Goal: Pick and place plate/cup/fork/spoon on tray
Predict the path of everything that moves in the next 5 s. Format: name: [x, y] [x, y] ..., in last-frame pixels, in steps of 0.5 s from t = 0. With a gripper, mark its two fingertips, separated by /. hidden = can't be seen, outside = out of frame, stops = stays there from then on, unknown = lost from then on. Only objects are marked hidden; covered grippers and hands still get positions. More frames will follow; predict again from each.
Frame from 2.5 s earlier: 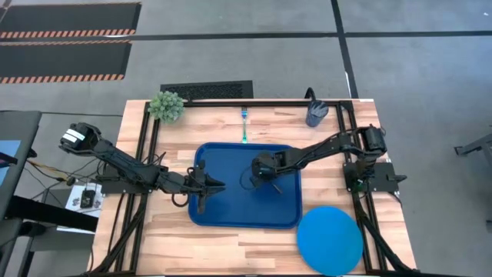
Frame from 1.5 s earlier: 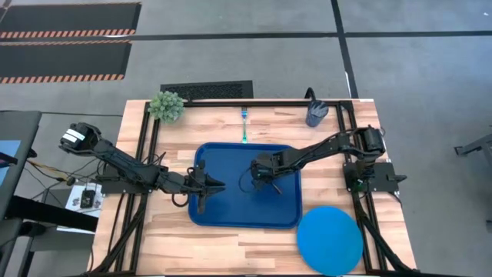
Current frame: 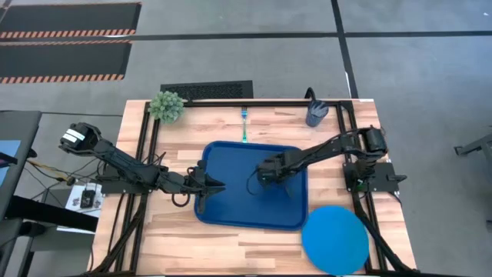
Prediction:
metal spoon: [281, 179] [291, 180] stops
robot's left gripper: [225, 185]/[226, 188] [225, 185]/[225, 188] [225, 184]/[225, 187] [224, 183]/[225, 186] [224, 183]/[225, 186] [224, 181]/[224, 184] [222, 180]/[223, 183] [208, 163]/[208, 164] [194, 170]/[194, 171] [195, 178]/[195, 179] [196, 181]/[196, 182]
robot's right gripper: [278, 177]/[278, 176] [293, 177]/[293, 177] [290, 177]/[291, 177] [291, 175]/[295, 174] [286, 168]/[287, 167] [284, 167]/[285, 166] [304, 159]/[304, 158] [311, 155]/[311, 155] [310, 157]/[310, 157] [303, 156]/[304, 156] [301, 151]/[302, 151]

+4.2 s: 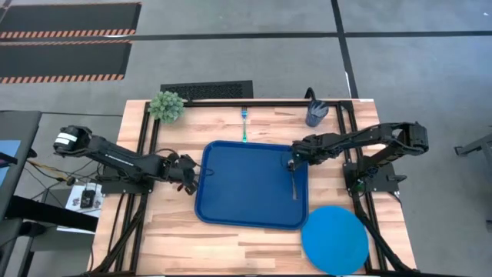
translucent blue cup: [317, 114] [317, 114] [317, 114] [317, 114] [317, 114] [317, 114] [317, 114] [316, 114] [305, 121] [276, 139] [248, 157]
robot's right gripper: [311, 159]/[311, 159] [302, 154]/[303, 154] [301, 151]/[302, 151] [304, 151]/[305, 151] [300, 153]/[300, 152] [299, 143]/[300, 142] [309, 122]/[316, 116] [312, 119]/[319, 112] [313, 121]/[314, 120] [285, 125]/[286, 125] [246, 162]/[246, 160]

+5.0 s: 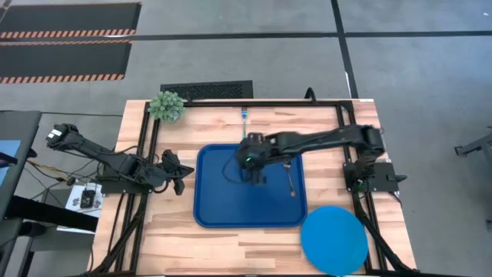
translucent blue cup: [248, 157] [235, 161] [232, 162] [232, 162] [232, 162] [232, 162] [232, 162] [232, 162] [232, 162] [228, 160] [220, 157]
robot's left gripper: [194, 170]/[194, 170] [194, 170]/[194, 170] [194, 170]/[194, 170] [194, 170]/[194, 170] [194, 170]/[194, 170] [194, 169]/[194, 169] [198, 173]/[198, 173] [212, 177]/[212, 178] [232, 173]/[232, 179] [234, 164]/[235, 171] [231, 166]/[231, 166]
robot's right gripper: [246, 162]/[246, 160] [238, 169]/[238, 167] [237, 172]/[237, 170] [235, 172]/[235, 169] [234, 171]/[233, 161] [244, 168]/[243, 159] [252, 165]/[252, 164] [261, 157]/[261, 157] stops

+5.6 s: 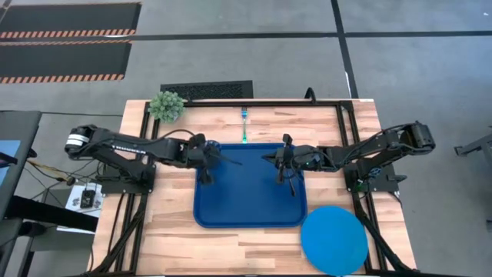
robot's left gripper: [215, 160]/[215, 160] [217, 160]/[217, 160] [217, 158]/[217, 158] [215, 156]/[215, 157] [214, 154]/[215, 157] [213, 150]/[215, 154] [208, 177]/[208, 177] [204, 177]/[204, 177] stops
robot's right gripper: [262, 157]/[262, 157] [262, 158]/[262, 157] [261, 158]/[262, 157] [262, 158]/[262, 157] [262, 158]/[262, 157] [262, 158]/[262, 157] [265, 169]/[265, 169] [290, 212]/[290, 211] [307, 245]/[307, 243] [311, 257]/[315, 250] [307, 262]/[313, 252]

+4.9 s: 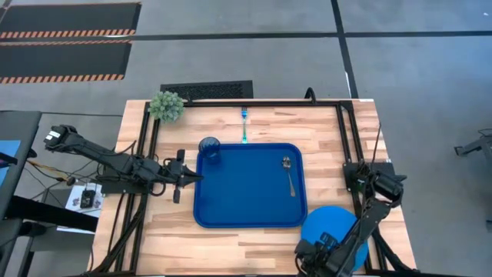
round blue plate: [334, 240] [334, 240] [334, 240] [335, 239] [335, 239] [336, 242] [332, 246] [307, 255] [289, 257] [272, 255] [256, 240]
robot's right gripper: [307, 261]/[313, 251] [308, 262]/[314, 252] [307, 259]/[314, 250] [310, 258]/[317, 249] [312, 257]/[318, 249] [316, 257]/[317, 255] [319, 266]/[320, 264] outside [298, 275]/[298, 275] outside [276, 259]/[276, 259]

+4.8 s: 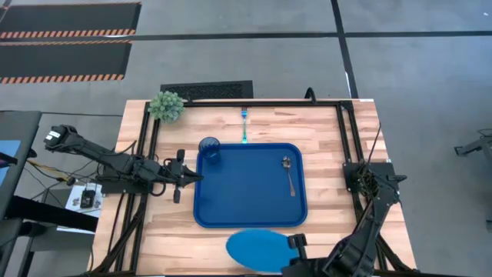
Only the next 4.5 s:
round blue plate: [262, 251] [251, 216] [243, 190] [239, 183] stops
robot's right gripper: [283, 274]/[283, 273] [262, 234]/[262, 234] [252, 208]/[252, 207] [247, 207]/[247, 207] [250, 206]/[250, 206] [249, 205]/[249, 204] [251, 207]/[251, 206] [252, 209]/[251, 207] [249, 211]/[248, 207] [253, 212]/[251, 204]

